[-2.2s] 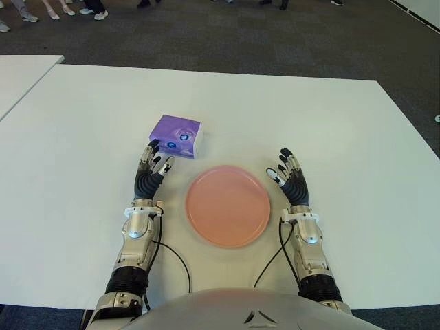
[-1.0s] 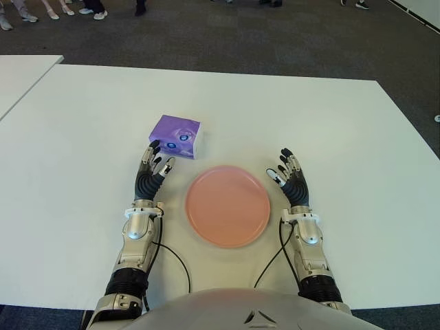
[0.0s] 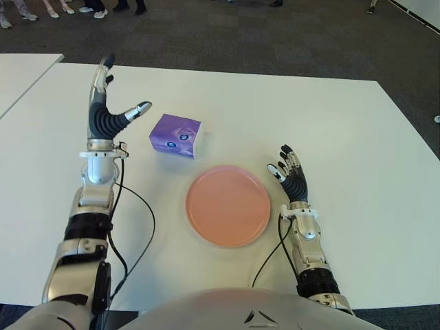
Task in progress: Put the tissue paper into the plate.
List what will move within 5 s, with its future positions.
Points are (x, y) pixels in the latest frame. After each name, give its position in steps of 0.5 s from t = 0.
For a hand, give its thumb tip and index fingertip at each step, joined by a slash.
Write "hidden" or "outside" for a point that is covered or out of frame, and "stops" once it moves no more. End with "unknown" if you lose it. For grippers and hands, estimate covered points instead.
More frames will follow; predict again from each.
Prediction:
left robot hand: (150, 104)/(111, 56) (164, 84)/(133, 14) (186, 112)/(184, 58) (192, 141)/(204, 102) (187, 146)/(200, 115) (186, 140)/(196, 108) (188, 133)/(195, 98) (186, 136)/(192, 103) (183, 144)/(188, 114) (181, 149)/(187, 120) (180, 149)/(186, 120)

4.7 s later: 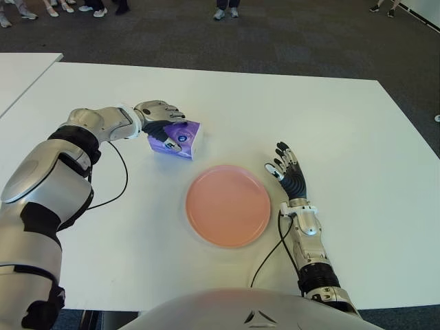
purple tissue pack: (176, 138) (175, 136) (175, 135) (178, 136) (178, 137) (179, 138) (179, 138) (181, 140) stops
left robot hand: (180, 150)/(186, 121) (180, 149)/(185, 120) (182, 150)/(186, 121) (187, 154)/(190, 124) (189, 156)/(190, 125) (191, 156)/(190, 125) (192, 156)/(191, 125) (192, 157)/(192, 126) (196, 154)/(192, 125) (198, 152)/(192, 124) (199, 151)/(191, 123)
right robot hand: (266, 165)/(278, 144) (266, 167)/(278, 145) (267, 168)/(279, 146) (268, 170)/(280, 148) (268, 173)/(281, 150) stops

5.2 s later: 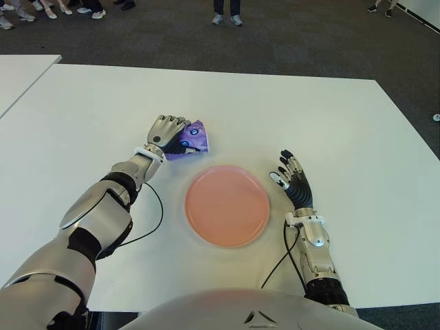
purple tissue pack: (184, 140) (185, 138) (191, 123) (199, 106) (216, 121) (228, 145) (227, 168) (226, 190) (224, 199) (225, 204) (227, 205)
left robot hand: (199, 151)/(190, 122) (200, 147)/(189, 120) (207, 131)/(193, 102) (214, 115)/(200, 80) (224, 136)/(218, 94) (229, 166)/(234, 119) (227, 187)/(239, 144) (225, 208)/(245, 168) (225, 217)/(244, 180) (227, 222)/(245, 185) (229, 224)/(246, 188)

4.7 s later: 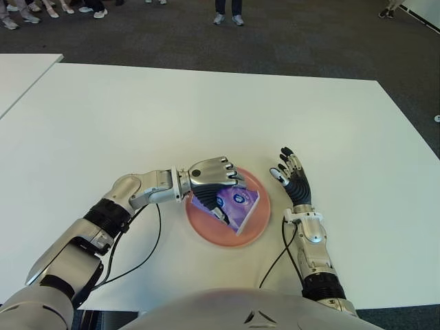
purple tissue pack: (226, 205) (228, 206) (232, 201) (235, 195) stops
left robot hand: (228, 223)/(245, 186) (229, 224)/(247, 188) (230, 220)/(250, 187) (226, 219)/(255, 185) (225, 219)/(256, 184) (224, 218)/(255, 184) (220, 206)/(251, 167) (218, 197)/(250, 151) (207, 175)/(243, 124) (192, 147)/(228, 84) (172, 104)/(185, 53)

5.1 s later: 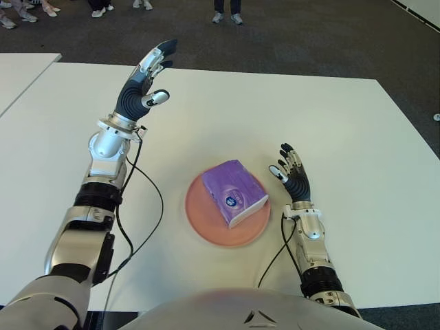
left robot hand: (168, 94)/(175, 47) (177, 108)/(167, 73) (178, 119)/(162, 91) (178, 134)/(162, 112) (180, 141)/(164, 121) (182, 143)/(167, 124) (184, 146)/(169, 128) (182, 146)/(167, 130) (182, 157)/(167, 140) stops

